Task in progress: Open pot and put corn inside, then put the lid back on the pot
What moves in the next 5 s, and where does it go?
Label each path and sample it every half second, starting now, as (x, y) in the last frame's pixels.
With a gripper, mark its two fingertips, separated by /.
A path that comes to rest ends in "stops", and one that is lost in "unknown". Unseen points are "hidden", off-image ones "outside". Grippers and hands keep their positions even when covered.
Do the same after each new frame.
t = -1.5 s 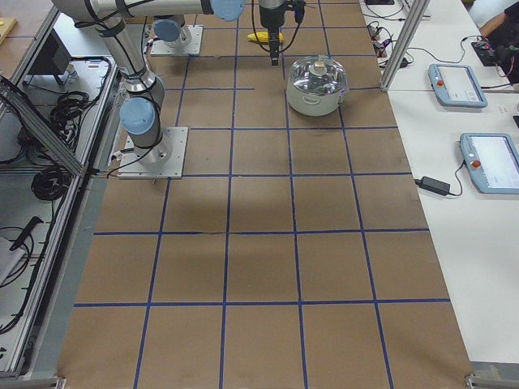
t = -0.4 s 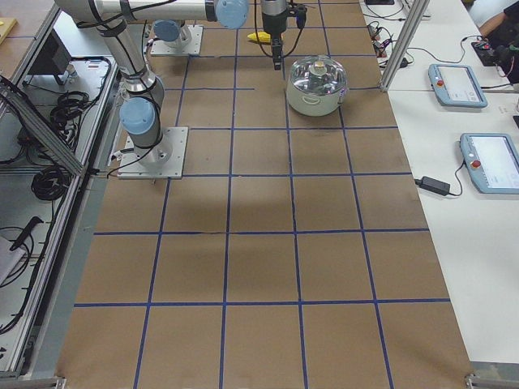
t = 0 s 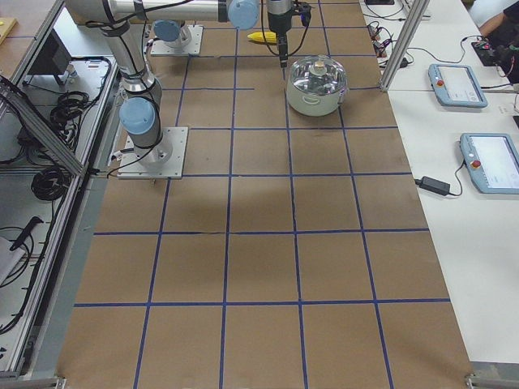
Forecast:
glass pot lid: (318, 74) (318, 74) (318, 74) (318, 74) (318, 75) (319, 75) (324, 67) (329, 80) (334, 96) (340, 111) (340, 108)
robot's left gripper: outside outside outside outside outside outside outside outside outside (277, 10)/(276, 19) (271, 26)/(270, 34)
robot's right gripper: (282, 52)/(285, 68) (303, 52)/(307, 66) (318, 59)/(323, 73) (318, 61)/(322, 74) (317, 63)/(321, 75) (319, 66)/(321, 74) (324, 58)/(327, 65) (332, 54)/(336, 62) (338, 85)/(341, 96) (339, 94)/(342, 105) (340, 94)/(342, 105)

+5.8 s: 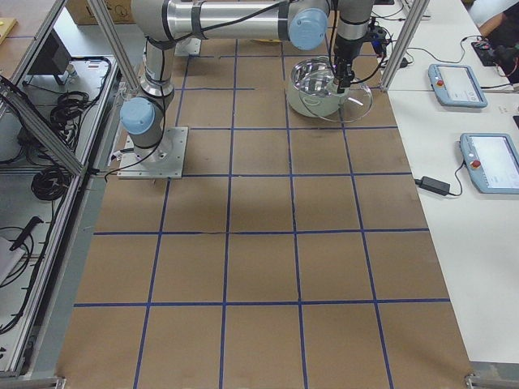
glass pot lid: (339, 100) (339, 100) (338, 100) (338, 101) (335, 96) (332, 89) (330, 85) (329, 84) (328, 82) (325, 79) (321, 75)
yellow corn cob: (265, 36) hidden hidden (311, 49) (314, 61) (317, 77) (319, 85) stops
robot's left gripper: (271, 34)/(270, 40) (281, 27)/(280, 30) (303, 26)/(303, 29) (320, 44)/(320, 46) (320, 61)/(320, 64) (325, 70)/(325, 73) (327, 64)/(326, 75) (325, 39)/(325, 50) (314, 0)/(315, 11) outside outside
robot's right gripper: (338, 82)/(341, 92) (337, 83)/(340, 93) (338, 83)/(341, 93) (338, 84)/(341, 94) (337, 84)/(340, 94) (333, 76)/(336, 86) (331, 70)/(333, 80) (330, 70)/(332, 80) (330, 68)/(332, 77) (326, 66)/(327, 74) (321, 64)/(322, 72)

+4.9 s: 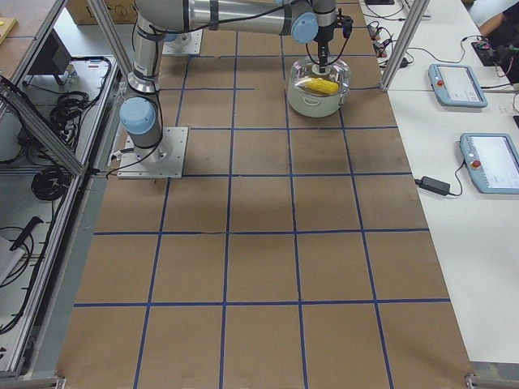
robot's right gripper: (322, 64)/(322, 72) (321, 65)/(321, 72) (321, 66)/(321, 74) (320, 66)/(320, 73) (320, 66)/(320, 73) (321, 67)/(321, 74) (324, 64)/(326, 75) (326, 56)/(329, 70) (325, 50)/(330, 64) (309, 47)/(314, 62) (294, 52)/(297, 69)

